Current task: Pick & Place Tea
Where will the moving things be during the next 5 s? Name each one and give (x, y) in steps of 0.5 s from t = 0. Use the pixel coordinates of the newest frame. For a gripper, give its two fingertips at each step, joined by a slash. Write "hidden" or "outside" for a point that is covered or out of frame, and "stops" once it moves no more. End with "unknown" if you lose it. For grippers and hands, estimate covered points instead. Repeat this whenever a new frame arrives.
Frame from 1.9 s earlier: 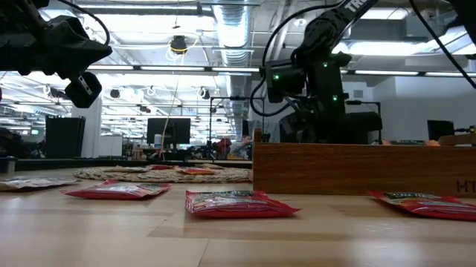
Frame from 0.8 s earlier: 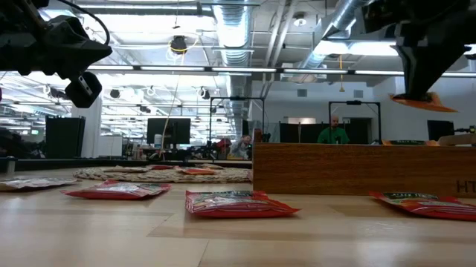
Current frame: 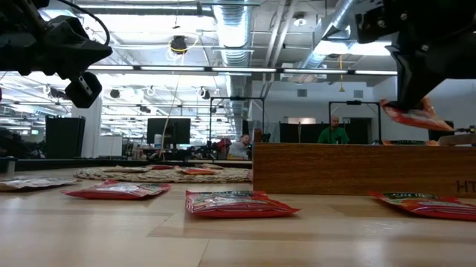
orange tea packet: (416, 116) (421, 117) (425, 123) (428, 128) (424, 136) (417, 142) stops
robot's right gripper: (404, 108)/(404, 108) (409, 110)/(409, 110) (420, 117)/(420, 117) (417, 122)/(417, 122) (417, 122)/(416, 121) (416, 112)/(409, 106) (358, 83)/(358, 81) (302, 90)/(302, 90) (293, 121)/(289, 119) (283, 145)/(279, 144) (283, 152)/(281, 153)

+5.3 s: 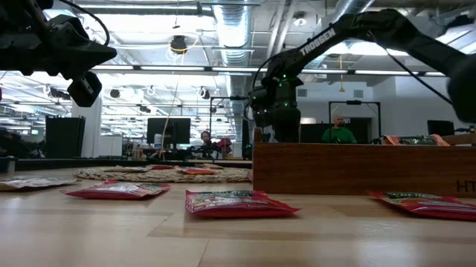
robot's right gripper: (286, 157)/(285, 160) (285, 170)/(287, 172) (287, 171)/(288, 172) (290, 172)/(290, 172) (295, 171)/(295, 171) (283, 150)/(283, 150) (284, 151)/(285, 152) (291, 171)/(293, 172) (296, 173)/(297, 173) (294, 149)/(294, 149) (294, 78)/(294, 78)

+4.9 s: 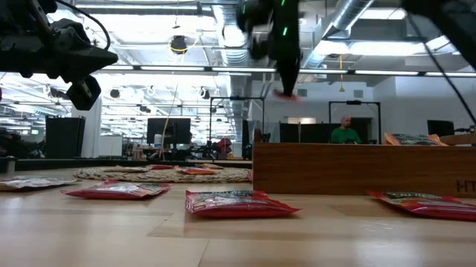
orange tea packet: (287, 96) (350, 82) (405, 117) (410, 133) (416, 135) (422, 134) (422, 135) (421, 139) stops
robot's right gripper: (290, 94)/(290, 94) (369, 79)/(369, 79) (402, 118)/(402, 118) (411, 134)/(411, 134) (418, 134)/(418, 134) (423, 132)/(423, 132) (425, 132)/(423, 131) (427, 117)/(417, 111) (421, 104)/(416, 102) (394, 110)/(394, 110) (406, 113)/(406, 113)

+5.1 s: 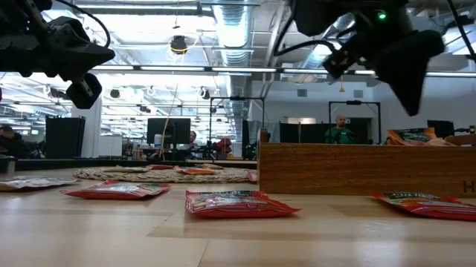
orange tea packet: (420, 145) (420, 145) (420, 145) (420, 145) (420, 145) (420, 145) (420, 145) (420, 145) (428, 145) (434, 145) (440, 145)
orange tea packet: (419, 138) (419, 138) (419, 138) (419, 138) (419, 138) (419, 138) (419, 138) (418, 139) (428, 138) (436, 136) (443, 136)
robot's right gripper: (416, 114)/(416, 114) (462, 117)/(462, 117) (475, 110)/(475, 110) (422, 112)/(422, 112) (434, 124)/(434, 124) (435, 116)/(435, 116) (404, 121)/(404, 121) (424, 140)/(424, 140) (437, 150)/(437, 150) (460, 142)/(460, 142) (443, 113)/(443, 113)

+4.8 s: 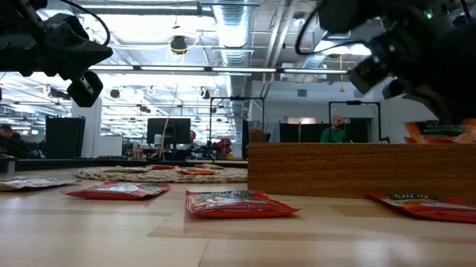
orange tea packet: (440, 145) (440, 145) (440, 145) (431, 147) (422, 150) (416, 150) stops
orange tea packet: (443, 134) (443, 138) (443, 138) (434, 144) (426, 149) (419, 149) (413, 146) stops
robot's right gripper: (467, 137)/(467, 137) (435, 89)/(435, 89) (450, 120)/(450, 120) outside (451, 156)/(451, 156) (455, 161)/(455, 161) (440, 149)/(440, 149) (395, 88)/(395, 88) (290, 76)/(288, 77) (358, 121)/(351, 124) (393, 153)/(385, 155)

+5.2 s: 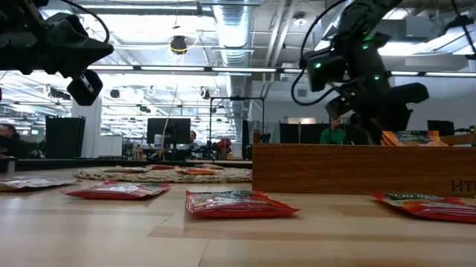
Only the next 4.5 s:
beige tea packet: hidden hidden hidden hidden hidden (372, 104) (364, 110) (352, 121) (350, 129) (345, 139)
robot's right gripper: (396, 156)/(387, 157) (403, 170)/(395, 169) (396, 177)/(388, 175) (401, 187)/(393, 185) (391, 182)/(390, 182) (378, 119)/(378, 119) (346, 67)/(346, 67) (343, 99)/(343, 99) (342, 106)/(342, 106) (338, 117)/(338, 117)

